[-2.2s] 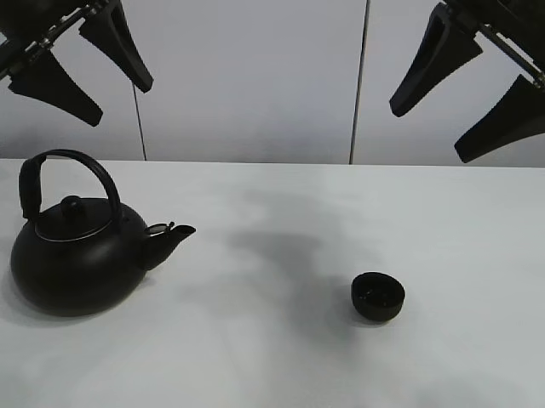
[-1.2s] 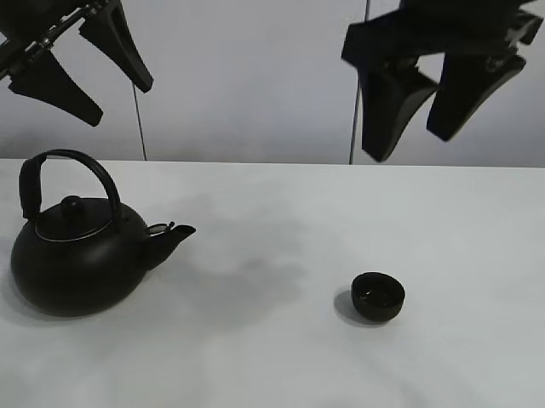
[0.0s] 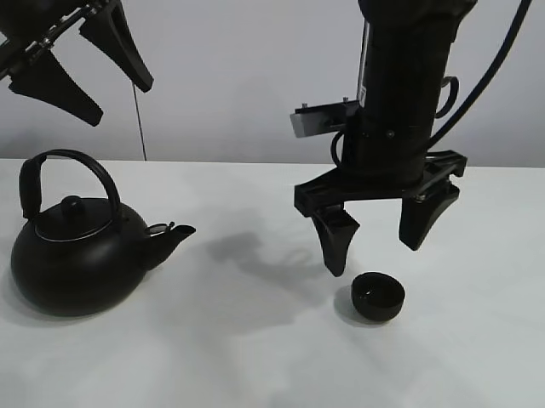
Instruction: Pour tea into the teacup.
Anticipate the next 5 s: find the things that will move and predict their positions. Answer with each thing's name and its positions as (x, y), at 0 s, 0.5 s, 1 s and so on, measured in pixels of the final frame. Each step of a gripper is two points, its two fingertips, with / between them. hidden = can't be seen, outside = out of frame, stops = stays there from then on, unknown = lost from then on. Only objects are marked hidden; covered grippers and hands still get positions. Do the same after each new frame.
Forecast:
small black teacup: (377, 297) (377, 297) (376, 297) (359, 268) (337, 252) (310, 257) (282, 261) (266, 267) (269, 275) stops
right gripper: (336, 275)/(412, 248) (332, 307)/(404, 286) (328, 320)/(393, 303) (323, 287)/(377, 276) (309, 268)/(356, 261) (282, 272)/(329, 264) (256, 276)/(302, 267) (241, 282)/(287, 273) (242, 281)/(295, 271) (262, 234)/(333, 222) (461, 116)/(536, 103)

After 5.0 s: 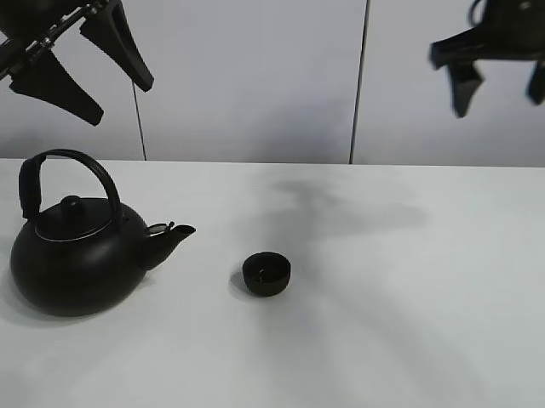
left gripper: (149, 88)/(99, 121) (149, 88)/(99, 121) (149, 88)/(99, 121) (149, 88)/(99, 121) (149, 88)/(99, 121) (149, 88)/(99, 121) (149, 88)/(99, 121) (150, 65)/(103, 96) outside outside outside

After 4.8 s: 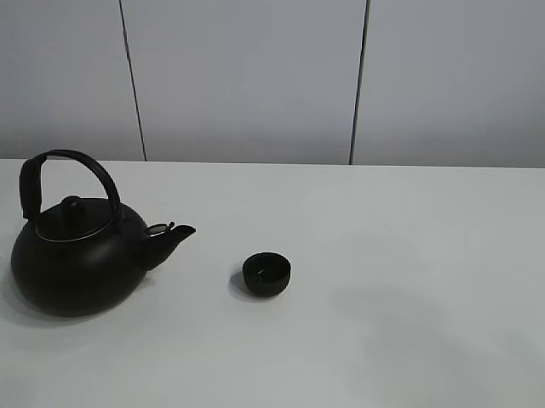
black teapot: (84, 246) (84, 246) (84, 246) (84, 246) (84, 246) (82, 247) (77, 231) (147, 227) (152, 233) (155, 239) (141, 235)
left gripper: outside outside (13, 172)/(1, 210) (45, 188)/(6, 223) (59, 186)/(25, 223) (54, 188)/(30, 224) (54, 167)/(31, 199) (115, 161)/(103, 183) (125, 168)/(117, 196) (133, 176)/(129, 209) (119, 173)/(125, 205)

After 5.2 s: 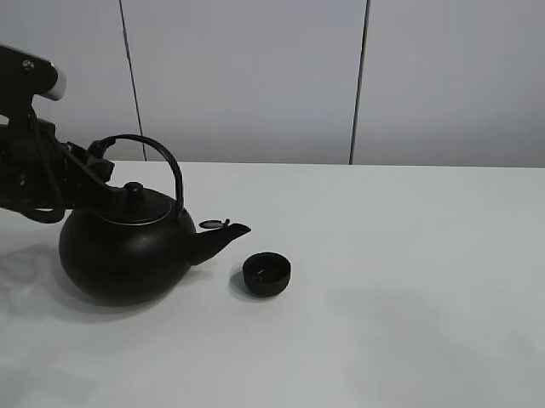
black teapot: (135, 232) (132, 235) (133, 235) (138, 233) (137, 234) (136, 233) (135, 233) (136, 233) (135, 224) (125, 186) (105, 203)
left gripper: (112, 172)/(123, 202) (113, 173)/(119, 206) (115, 173)/(116, 208) (121, 171)/(119, 207) (124, 170)/(116, 210) (125, 170)/(118, 211) (125, 169)/(120, 212) (125, 169)/(119, 210) (118, 161)/(114, 197) (94, 126)/(97, 148) (70, 143)/(70, 166)

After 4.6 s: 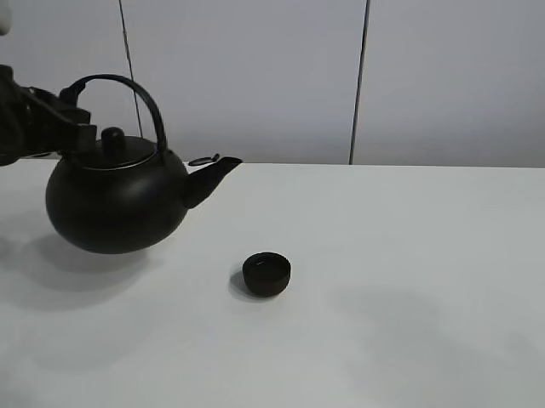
black teapot: (123, 178) (100, 209) (77, 239) (72, 253) stops
left gripper: (89, 119)/(94, 139) (65, 148)/(64, 173) (41, 178)/(33, 207) (40, 192)/(28, 226) (40, 188)/(21, 221) (16, 187)/(4, 225) outside outside outside outside outside

